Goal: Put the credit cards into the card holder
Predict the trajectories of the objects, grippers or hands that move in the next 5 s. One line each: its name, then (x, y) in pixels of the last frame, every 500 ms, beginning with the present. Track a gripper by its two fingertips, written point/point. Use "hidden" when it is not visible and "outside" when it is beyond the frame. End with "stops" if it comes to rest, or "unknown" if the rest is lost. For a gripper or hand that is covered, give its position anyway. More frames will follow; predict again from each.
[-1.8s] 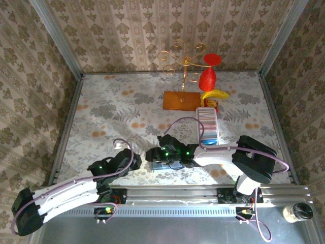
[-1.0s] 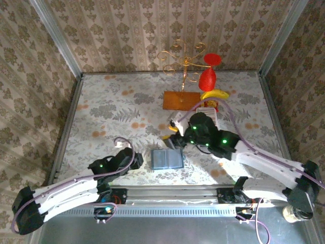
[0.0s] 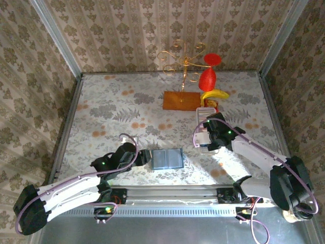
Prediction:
blue credit card: (209, 143) (209, 143) hidden hidden hidden (185, 144) (175, 149) (170, 154) stops
robot's left gripper: (141, 154)/(149, 153) (141, 154)/(149, 153) (143, 154)/(150, 153) (144, 154)/(151, 153) (145, 155)/(151, 154) (149, 156)/(152, 156) (150, 157)/(153, 157) (149, 159)/(153, 158) stops
robot's right gripper: (209, 143)/(206, 128) (208, 143)/(205, 128) (209, 142)/(206, 132) (209, 140)/(207, 135) (210, 140)/(209, 139) (197, 150)/(197, 150) (174, 149)/(174, 149) (171, 154)/(171, 154) stops

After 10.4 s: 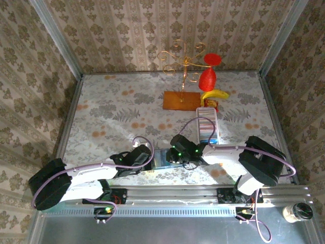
robot's right gripper: (168, 158)/(171, 158) (165, 160)/(168, 160) (165, 159)/(169, 159) (166, 159)/(169, 159) (171, 159)/(179, 159) (173, 161)/(181, 161) (166, 160)/(175, 161) (166, 159)/(175, 160) (172, 161)/(182, 161) (165, 159)/(175, 160) (157, 158)/(166, 160)

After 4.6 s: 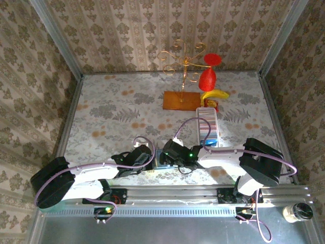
blue credit card: (209, 142) (209, 142) (209, 142) hidden hidden hidden (209, 143) (209, 143) hidden hidden (183, 147)
robot's left gripper: (154, 161)/(155, 161) (154, 161)/(155, 161) (145, 159)/(148, 159) (137, 157)/(142, 156) (142, 155)/(148, 155) (146, 154)/(151, 153) (146, 153)/(151, 153) (147, 154)/(151, 153) (148, 154)/(151, 154) (149, 155)/(152, 155) (151, 158)/(156, 157)
robot's right gripper: (163, 159)/(173, 160) (156, 158)/(165, 160) (149, 156)/(157, 158) (150, 140)/(157, 141) (193, 139)/(202, 121) (208, 143)/(208, 126) (208, 142)/(207, 129) (209, 139)/(208, 135) (210, 138)/(209, 137) (204, 141)/(204, 141) (185, 145)/(185, 145)

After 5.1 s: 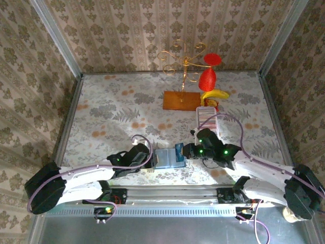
blue credit card: (180, 152) (174, 155) (172, 157) (171, 157) (171, 157) (171, 156) (171, 155) (172, 155) (172, 155) (171, 155) (170, 157)
robot's right gripper: (182, 151)/(182, 151) (175, 154)/(175, 154) (174, 155)/(174, 155) (174, 156)/(174, 156) (173, 156)/(173, 156) (174, 154)/(174, 154) (173, 154)/(173, 154) (174, 153)/(174, 153) (175, 155)/(175, 155) (173, 155)/(173, 155) (172, 157)/(172, 157)

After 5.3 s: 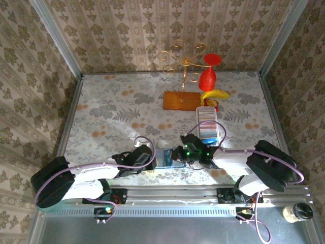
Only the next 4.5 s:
blue credit card: (169, 158) (167, 158) (165, 158) (164, 158) stops
robot's right gripper: (172, 157)/(172, 157) (169, 157)/(172, 158) (166, 158)/(170, 159) (167, 158)/(168, 158) (167, 159)/(170, 160) (166, 159)/(168, 160) (177, 162)/(183, 162) (180, 162)/(186, 162) (176, 161)/(183, 161) (174, 161)/(181, 161)

